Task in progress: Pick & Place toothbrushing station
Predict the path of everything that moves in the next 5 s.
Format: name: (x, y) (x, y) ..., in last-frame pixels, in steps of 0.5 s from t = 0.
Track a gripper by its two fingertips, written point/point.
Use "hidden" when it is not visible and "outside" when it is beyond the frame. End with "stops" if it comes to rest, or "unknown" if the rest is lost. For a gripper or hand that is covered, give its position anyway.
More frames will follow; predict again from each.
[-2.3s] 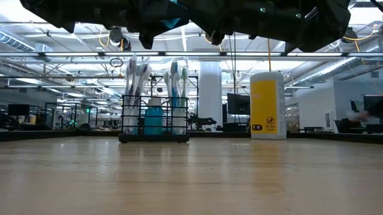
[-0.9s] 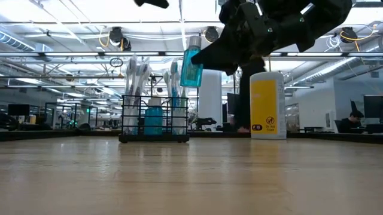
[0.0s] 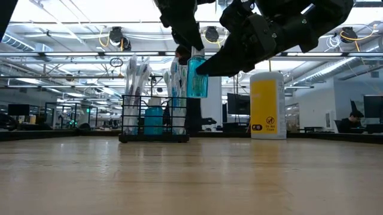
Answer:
robot's left gripper: (204, 57)/(203, 48) (200, 60)/(199, 54) (199, 59)/(198, 56) (203, 57)/(203, 53) (197, 60)/(196, 56) (181, 65)/(180, 61) (180, 67)/(179, 64) (177, 67)/(173, 64) (191, 61)/(184, 54) (194, 60)/(193, 55) (195, 59)/(195, 55)

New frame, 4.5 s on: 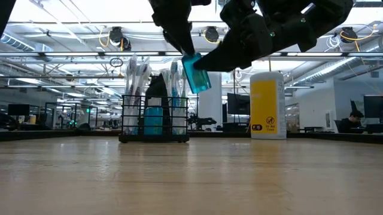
small blue mouthwash bottle: (194, 68) (194, 69) (182, 74) (165, 38) (163, 56) (160, 75) (161, 80) (162, 86) (163, 95) (165, 103) (164, 108)
robot's left gripper: (194, 60)/(193, 55) (195, 59)/(195, 55) (186, 63)/(186, 60) (165, 31)/(166, 27) (157, 64)/(156, 63) (164, 66)/(159, 66) (164, 66)/(157, 67) (165, 78)/(157, 79) (167, 90)/(159, 90) (167, 95)/(159, 96) (167, 96)/(158, 96)
robot's right gripper: (195, 66)/(194, 68) (195, 67)/(194, 68) (197, 70)/(196, 73) (199, 78)/(199, 80) (198, 75)/(198, 77) stops

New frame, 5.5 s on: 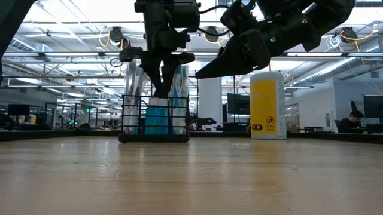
wrapped blue and white toothbrush: hidden hidden hidden hidden hidden hidden hidden hidden (342, 70) (242, 37) (185, 22)
robot's left gripper: (166, 94)/(159, 94) (158, 44)/(154, 42) (127, 20)/(124, 17) (134, 34)/(131, 31) (132, 40)/(129, 37) stops
robot's right gripper: (198, 76)/(197, 76) (199, 76)/(199, 79) (215, 66)/(214, 73) (298, 23)/(299, 55) outside outside outside outside (315, 65)/(315, 65) (209, 11)/(209, 11) outside

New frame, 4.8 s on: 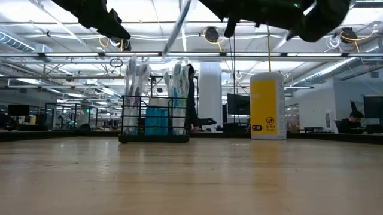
wrapped blue and white toothbrush: (183, 16) (190, 37) (193, 59) (187, 72) (184, 84) (180, 69) (181, 74) (183, 81) (184, 88) (185, 93) (185, 97)
robot's right gripper: outside (195, 9)/(195, 9) (198, 44)/(198, 44) (188, 52)/(188, 52) (186, 65)/(186, 65) (183, 48)/(183, 48) (184, 53)/(184, 53) (183, 45)/(183, 45) (187, 60)/(187, 60) (191, 74)/(191, 74) (194, 80)/(194, 80)

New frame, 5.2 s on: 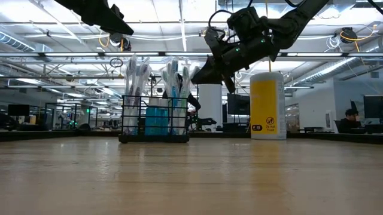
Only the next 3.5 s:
robot's left gripper: (134, 34)/(130, 31) (134, 33)/(131, 30) (119, 11)/(116, 6) outside (89, 26)/(86, 23) (93, 38)/(88, 34) (95, 45)/(90, 43) (95, 45)/(90, 43)
robot's right gripper: (193, 80)/(194, 81) (193, 67)/(197, 75) (229, 26)/(231, 35) (271, 3)/(268, 7) (298, 39)/(298, 39) (309, 46)/(309, 46) (307, 56)/(307, 56) (295, 73)/(295, 73)

